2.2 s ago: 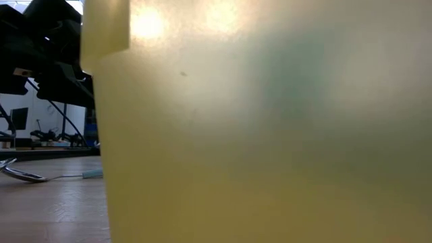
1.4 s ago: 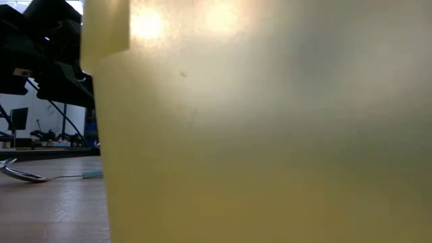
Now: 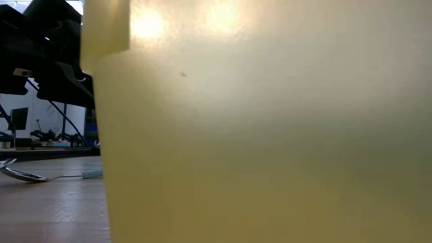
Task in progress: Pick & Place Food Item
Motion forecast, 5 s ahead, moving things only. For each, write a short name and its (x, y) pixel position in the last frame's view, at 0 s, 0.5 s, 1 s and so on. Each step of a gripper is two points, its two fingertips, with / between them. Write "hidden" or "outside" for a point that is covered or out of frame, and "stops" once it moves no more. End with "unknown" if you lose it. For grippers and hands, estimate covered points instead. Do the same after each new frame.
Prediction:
robot's right gripper: outside outside outside outside outside (391, 27)/(387, 53) (297, 33)/(302, 37) (262, 70)/(266, 69) (249, 92)/(249, 91) (243, 128)/(244, 126) (233, 138)/(234, 137)

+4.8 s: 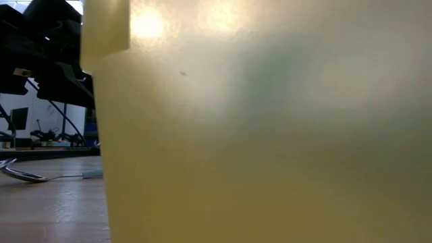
robot's left gripper: (114, 107)/(97, 106) (111, 111)/(94, 111) (107, 116)/(90, 116) (105, 119)/(87, 120) (102, 122)/(84, 123) (96, 128)/(77, 129) stops
robot's right gripper: (231, 132)/(233, 131) (234, 146)/(234, 145) (239, 151)/(238, 148) (243, 153)/(243, 151) (235, 146)/(242, 146) (226, 128)/(234, 127) (232, 131)/(243, 133) (230, 140)/(241, 141) (228, 154)/(238, 153) (227, 156)/(237, 157) (232, 159)/(243, 160)

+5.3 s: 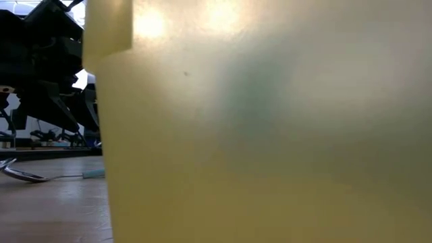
robot's right gripper: (236, 162)/(246, 163) (238, 156)/(248, 156) (244, 134)/(248, 133) (253, 152)/(253, 148) (253, 159)/(254, 154) (257, 162)/(257, 159) (248, 152)/(249, 148) (250, 153)/(249, 150) (247, 153)/(247, 150) (248, 160)/(248, 157) (247, 161)/(247, 159)

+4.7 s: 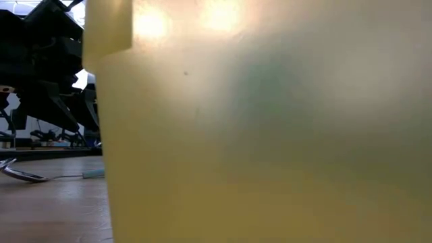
robot's right gripper: (249, 161)/(249, 158) (248, 164)/(248, 162) (249, 166)/(249, 164) (249, 165)/(249, 165) (249, 166)/(249, 166) (245, 148)/(245, 148) (236, 100)/(236, 100) (247, 61)/(246, 63) (280, 73)/(279, 75) (302, 135)/(302, 136) (305, 142)/(305, 143)

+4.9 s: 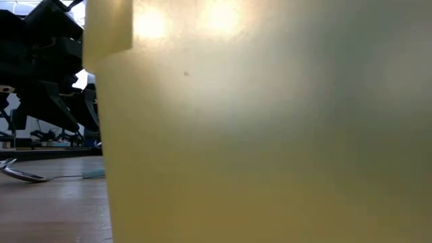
robot's right gripper: (302, 138)/(302, 139) (303, 144)/(302, 148) (285, 120)/(286, 128) (255, 109)/(258, 111) (261, 136)/(268, 139) (256, 133)/(263, 137) (266, 140)/(273, 147) (265, 150)/(273, 157) (259, 159)/(267, 166) (257, 158)/(264, 166) (262, 164)/(263, 164)

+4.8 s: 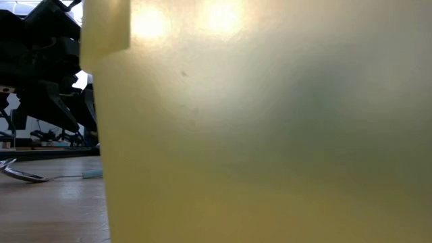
robot's right gripper: (261, 162)/(265, 166) (262, 163)/(263, 164) (251, 150)/(251, 151) (245, 142)/(245, 143) (240, 87)/(240, 88) (285, 45)/(285, 46) (294, 105)/(294, 106) (282, 119)/(282, 120) (279, 115)/(278, 118) (278, 112)/(277, 122) (276, 111)/(276, 122)

